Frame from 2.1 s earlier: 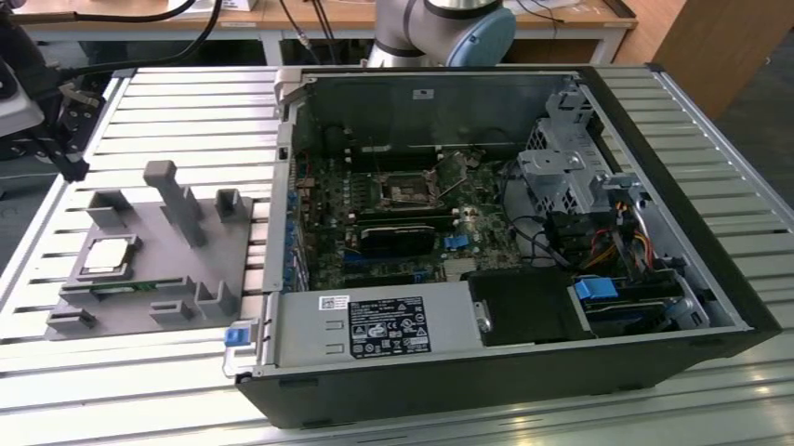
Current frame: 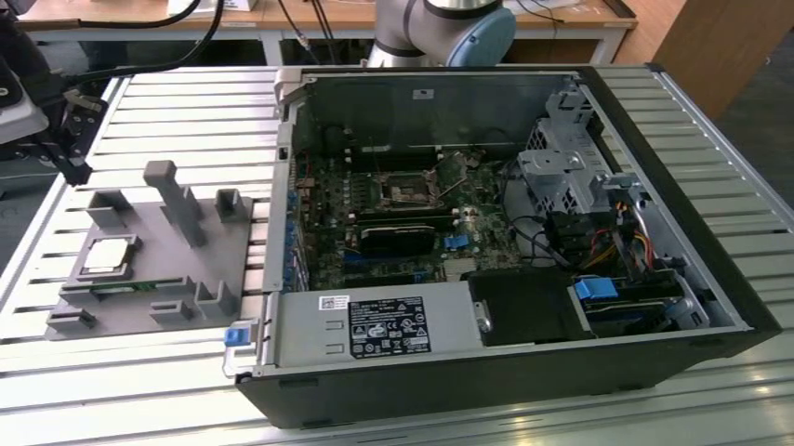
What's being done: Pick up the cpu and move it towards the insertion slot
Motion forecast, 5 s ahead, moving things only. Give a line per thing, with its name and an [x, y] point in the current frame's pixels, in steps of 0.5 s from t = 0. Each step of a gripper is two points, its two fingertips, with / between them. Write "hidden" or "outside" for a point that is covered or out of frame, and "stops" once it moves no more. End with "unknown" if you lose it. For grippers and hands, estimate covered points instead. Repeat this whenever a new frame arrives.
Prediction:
gripper: [80, 177]/[80, 177] [81, 178]/[80, 178] [82, 180]/[82, 180] [83, 182]/[83, 182] [85, 184]/[84, 184] [87, 187]/[86, 187] [95, 189]/[82, 190] [107, 191]/[74, 193] [117, 193]/[67, 196] [123, 193]/[60, 197] [113, 196]/[50, 199]

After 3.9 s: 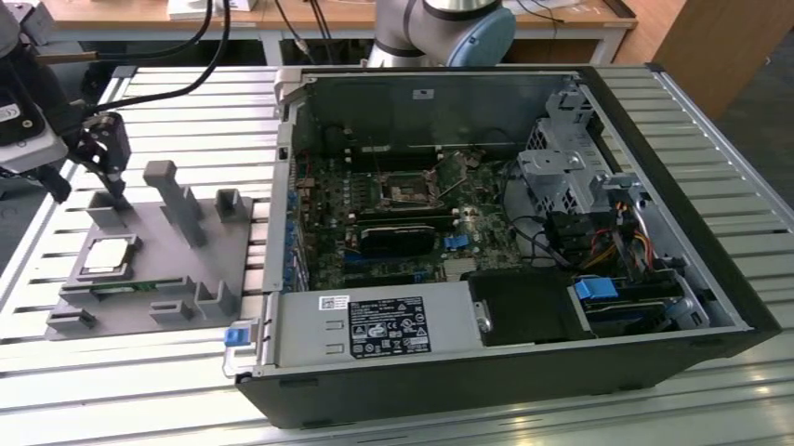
gripper: [115, 192]/[68, 195] [122, 193]/[62, 197] [116, 195]/[52, 199] [109, 198]/[46, 202] [109, 201]/[47, 205] [112, 205]/[51, 209] [114, 207]/[53, 211] [116, 210]/[55, 214] [117, 212]/[57, 216] [119, 215]/[59, 219] [121, 218]/[62, 222]

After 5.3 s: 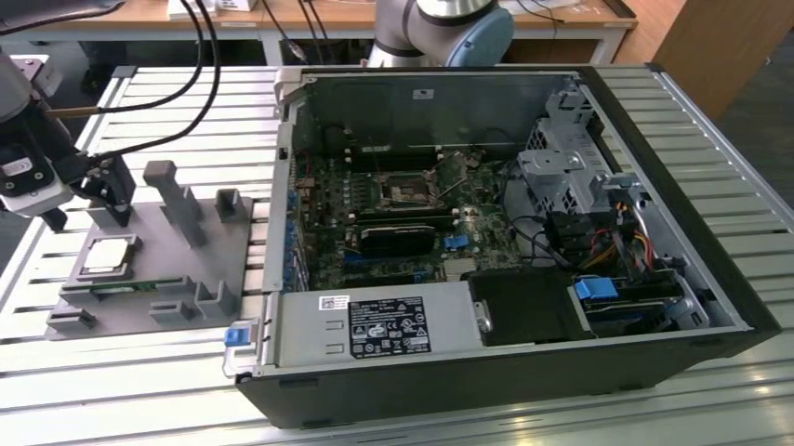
gripper: [121, 220]/[63, 224] [121, 223]/[63, 227] [123, 226]/[65, 230] [124, 228]/[67, 232] [126, 231]/[69, 235] [127, 233]/[71, 237] [129, 235]/[73, 239] [131, 238]/[75, 242] [132, 241]/[77, 246] stops

